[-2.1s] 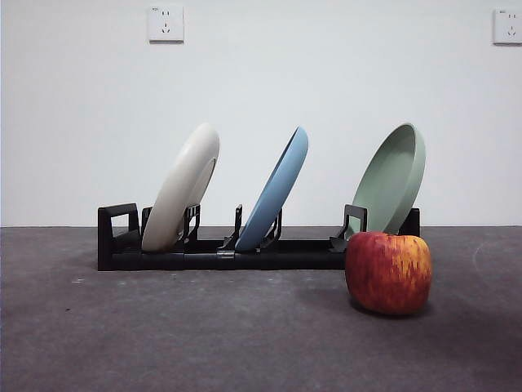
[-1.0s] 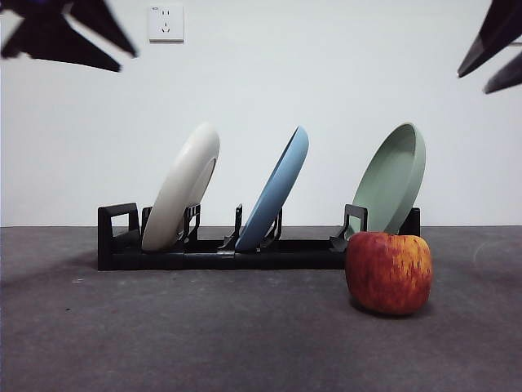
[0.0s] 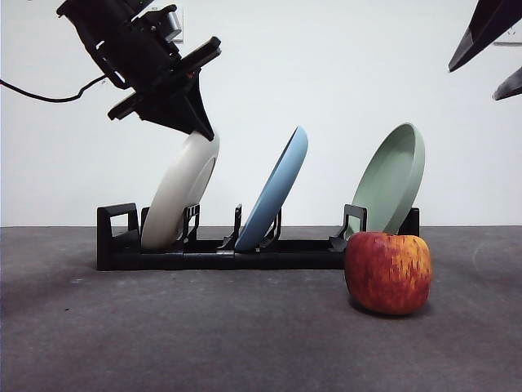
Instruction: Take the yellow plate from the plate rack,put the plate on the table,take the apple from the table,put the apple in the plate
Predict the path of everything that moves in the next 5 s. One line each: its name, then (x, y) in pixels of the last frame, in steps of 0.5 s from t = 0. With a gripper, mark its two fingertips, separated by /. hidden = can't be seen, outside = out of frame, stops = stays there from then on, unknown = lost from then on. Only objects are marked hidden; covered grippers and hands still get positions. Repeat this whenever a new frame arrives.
pale cream-yellow plate: (181, 187) (157, 98) (131, 80) (173, 231) (184, 301) stops
red-yellow apple: (389, 273) (389, 273) (389, 273) (389, 273) (389, 273) (389, 273) (389, 273) (399, 252) (271, 151) (214, 236) (204, 269)
left gripper: (206, 138)/(213, 140) (203, 81)/(210, 83) outside (233, 215)/(244, 216) (245, 266)/(285, 287) outside outside outside outside outside outside
right gripper: (449, 71)/(493, 99) (449, 71)/(493, 99) (450, 71)/(494, 99) (450, 71)/(494, 99) (449, 69)/(495, 98) (372, 53)/(443, 82) (353, 238)/(432, 233) (358, 266)/(435, 243) (225, 160)/(306, 155) (171, 251)/(249, 233) (161, 288)/(242, 269)

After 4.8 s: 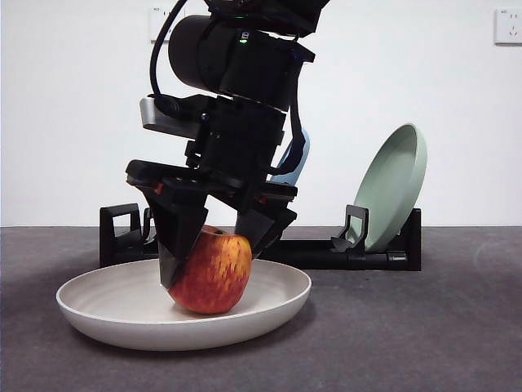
red-yellow apple: (209, 269) (196, 269) stops
left gripper: outside outside outside (138, 12)/(146, 8) (83, 40)/(89, 35) outside outside outside outside outside outside
right gripper: (166, 287)/(243, 264) (153, 287)/(241, 274) (161, 138)/(245, 154) (316, 45)/(344, 54) (409, 41)/(414, 47) (470, 80)/(473, 86) (488, 93)/(490, 101) stops

